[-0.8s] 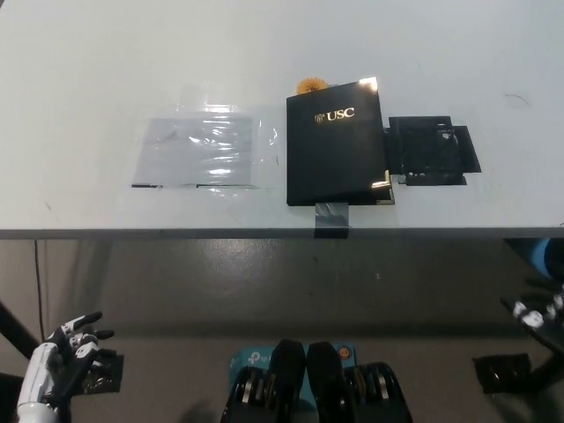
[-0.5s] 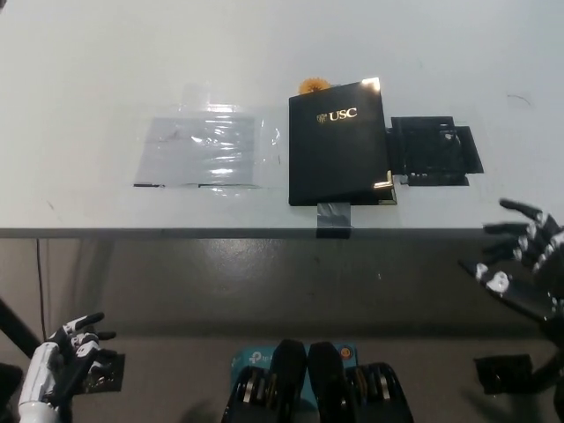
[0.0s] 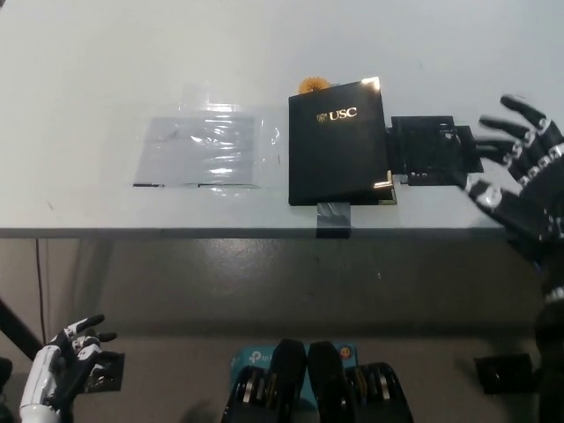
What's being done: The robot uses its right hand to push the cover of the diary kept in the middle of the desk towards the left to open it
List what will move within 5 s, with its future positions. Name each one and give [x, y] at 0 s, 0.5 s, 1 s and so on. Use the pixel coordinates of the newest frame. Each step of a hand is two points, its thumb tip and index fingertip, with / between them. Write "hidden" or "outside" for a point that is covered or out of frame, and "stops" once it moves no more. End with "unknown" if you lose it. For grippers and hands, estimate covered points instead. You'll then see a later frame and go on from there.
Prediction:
black USC diary: [339, 145] [339, 145] [339, 145] [339, 145] [335, 143] [333, 141] [331, 137] [329, 135] [292, 142] [281, 144] [286, 144]
left hand: [92, 330]/[104, 317] [95, 333]/[108, 321] [99, 332]/[112, 319] [107, 332]/[119, 318] [115, 329]/[129, 315] [124, 329]/[139, 316] [132, 330]/[146, 316] [134, 325]/[149, 311] [146, 315]/[162, 302] [157, 304]/[177, 295] [152, 320]/[173, 312]
right hand: [449, 172]/[501, 100] [422, 154]/[476, 114] [385, 141]/[427, 141] [376, 142]/[412, 147] [342, 145]/[379, 151] [314, 150]/[355, 150] [276, 154]/[340, 144] [261, 173]/[327, 141] [246, 212]/[292, 141] [241, 222]/[270, 140] [249, 222]/[268, 136]

